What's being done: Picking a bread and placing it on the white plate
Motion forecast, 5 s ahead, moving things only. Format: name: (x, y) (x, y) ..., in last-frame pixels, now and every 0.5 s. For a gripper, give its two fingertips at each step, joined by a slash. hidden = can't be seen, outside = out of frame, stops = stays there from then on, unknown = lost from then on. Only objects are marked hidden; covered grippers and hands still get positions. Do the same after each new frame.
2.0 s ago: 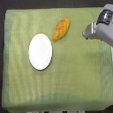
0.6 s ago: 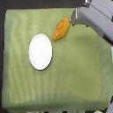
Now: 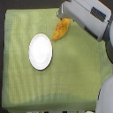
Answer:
golden bread: (61, 29) (61, 29) (61, 29) (61, 29) (62, 30) (62, 30) (61, 30) (61, 29) (61, 28) (59, 29) (44, 44)
grey robot gripper: (61, 20)/(74, 21) (55, 26)/(67, 28) (54, 26)/(66, 27) (55, 27)/(65, 28) (56, 28)/(65, 29) (57, 29)/(64, 30) (58, 29)/(63, 30) (57, 28)/(62, 29) (58, 27)/(62, 28) (56, 28)/(60, 28) (41, 43)/(46, 43)

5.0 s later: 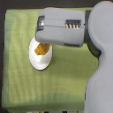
golden bread: (44, 44) (38, 51) (35, 55) (36, 53) (34, 52) stops
grey robot gripper: (41, 43)/(46, 43) (35, 50)/(40, 50) (31, 53)/(37, 53) (29, 51)/(40, 51) (29, 47)/(42, 47) (32, 37)/(46, 38) (34, 27)/(49, 28) (50, 25)/(65, 26) (69, 27)/(84, 28) (82, 28)/(97, 29) (86, 29)/(101, 30)

